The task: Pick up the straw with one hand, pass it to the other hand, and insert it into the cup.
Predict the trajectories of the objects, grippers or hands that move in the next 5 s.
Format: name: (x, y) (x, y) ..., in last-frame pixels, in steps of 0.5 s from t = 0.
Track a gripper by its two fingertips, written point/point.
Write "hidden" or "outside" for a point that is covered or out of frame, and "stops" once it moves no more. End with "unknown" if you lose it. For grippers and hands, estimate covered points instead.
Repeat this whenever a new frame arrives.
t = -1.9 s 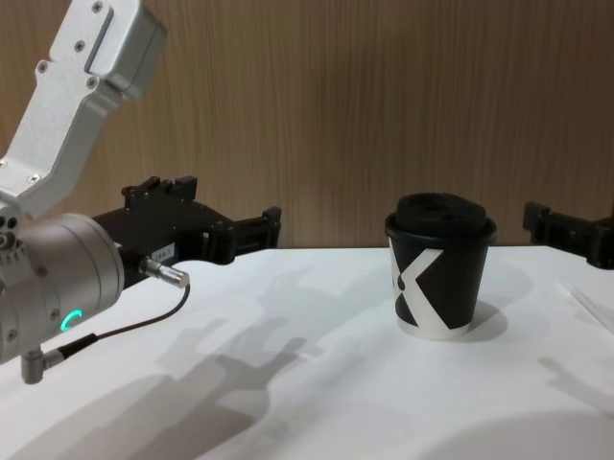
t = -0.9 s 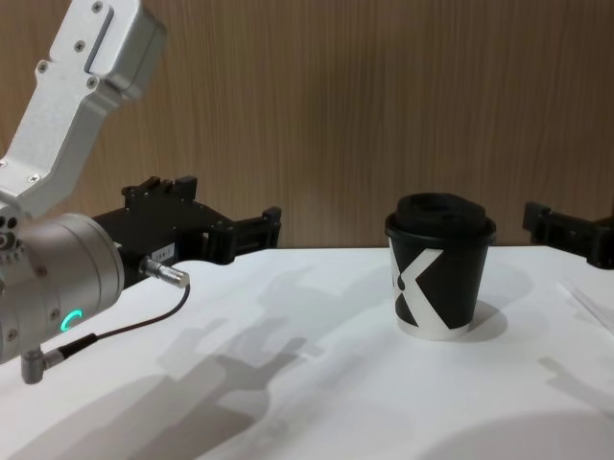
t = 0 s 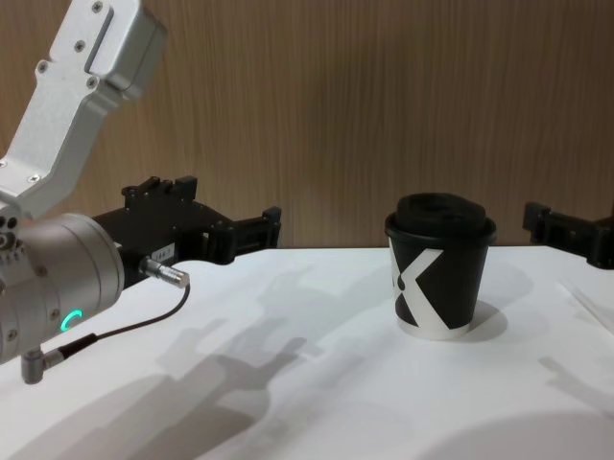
right gripper: (531, 219)/(612, 206) (534, 225)/(612, 212) (544, 242)/(612, 229) (554, 261)/(612, 249) (564, 284)/(612, 272) (574, 308)/(612, 296) (580, 329)/(612, 318) (583, 340)/(612, 329) (585, 345)/(612, 334) (587, 350)/(612, 339) (589, 354)/(612, 344)

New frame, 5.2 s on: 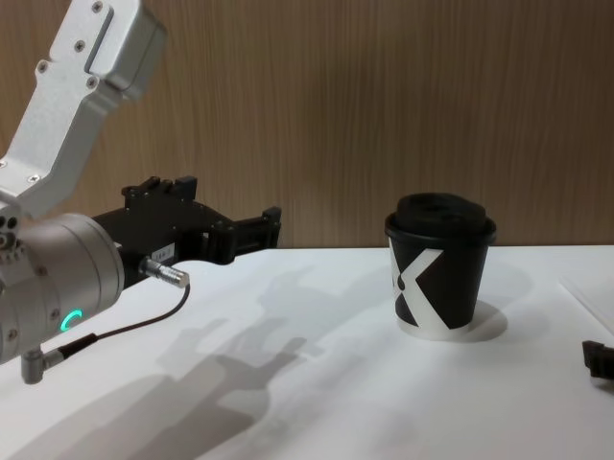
white straw: (602, 318) (602, 318) (602, 318) (595, 325) (595, 279) (595, 233) (589, 167) (575, 78) (568, 18) (576, 0) hidden
left gripper: (273, 226)/(190, 189) (273, 226)/(190, 189) (273, 226)/(190, 189) (273, 226)/(190, 189) (273, 226)/(190, 189) (273, 226)/(190, 189) (273, 226)/(190, 189) (273, 226)/(190, 189) (275, 225)/(191, 188) (284, 212)/(200, 178) (300, 165)/(219, 148)
right gripper: (590, 356)/(612, 346) (599, 354)/(612, 346) outside outside outside outside outside outside (608, 42)/(612, 34) (603, 6)/(612, 0) outside

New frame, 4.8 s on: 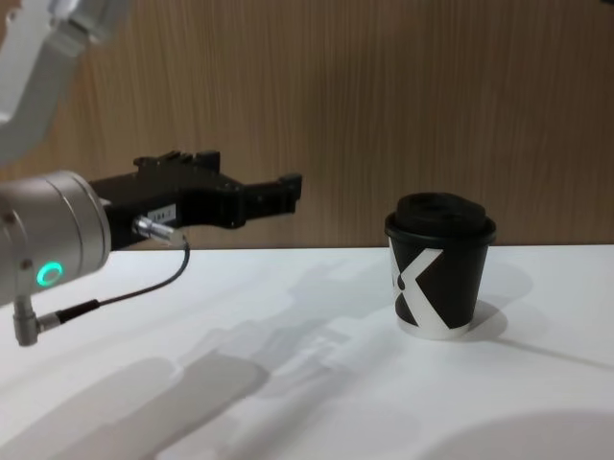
left gripper: (296, 191)/(213, 163) (307, 126)/(228, 126) outside outside outside outside outside outside outside outside outside

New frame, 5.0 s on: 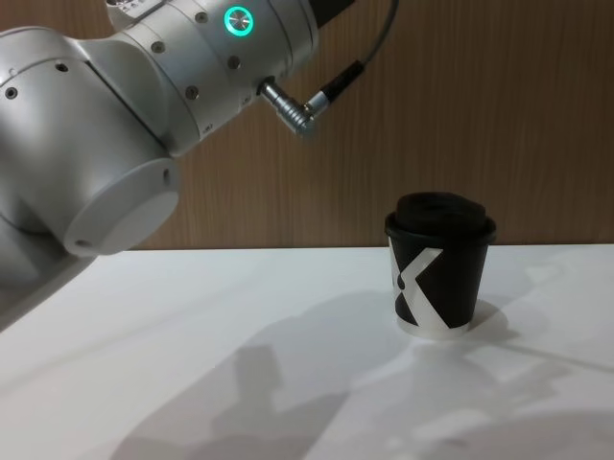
white straw: hidden hidden hidden hidden (558, 9) (531, 25) (496, 46) (473, 62) (467, 72) (461, 82) (453, 92)
right gripper: outside outside outside (586, 0)/(609, 0) (571, 13)/(612, 10) (567, 17)/(612, 13) stops

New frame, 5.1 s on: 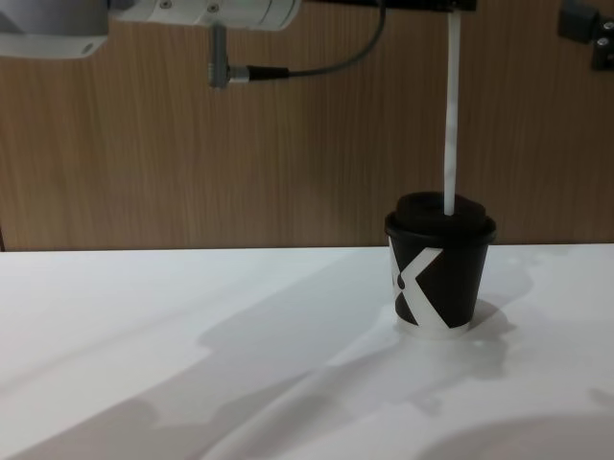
white straw: (452, 94) (446, 98) (448, 98) (453, 102) (458, 113) (459, 124) (460, 168) (460, 206) stops
left gripper: (468, 1)/(454, 0) (461, 5)/(447, 3) (461, 6)/(447, 4) (466, 9)/(451, 7) (472, 21)/(457, 20) (478, 35)/(462, 33) (499, 42)/(452, 40) (516, 47)/(434, 44) (500, 60)/(420, 59) (471, 47)/(387, 49) (460, 29)/(374, 34)

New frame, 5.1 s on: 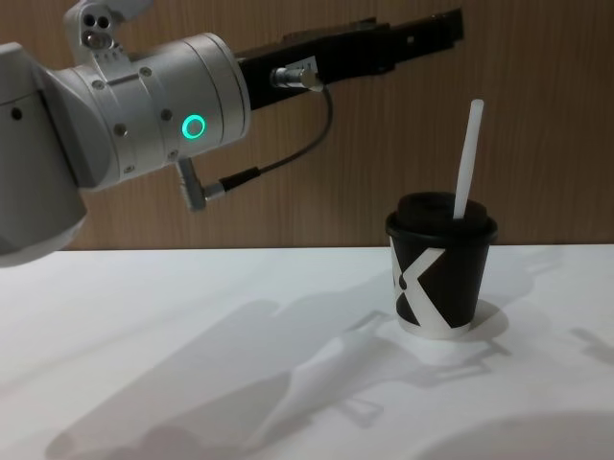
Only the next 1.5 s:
left gripper: (458, 25)/(371, 31) (449, 22)/(364, 26) (445, 21)/(360, 25) (443, 20)/(359, 24)

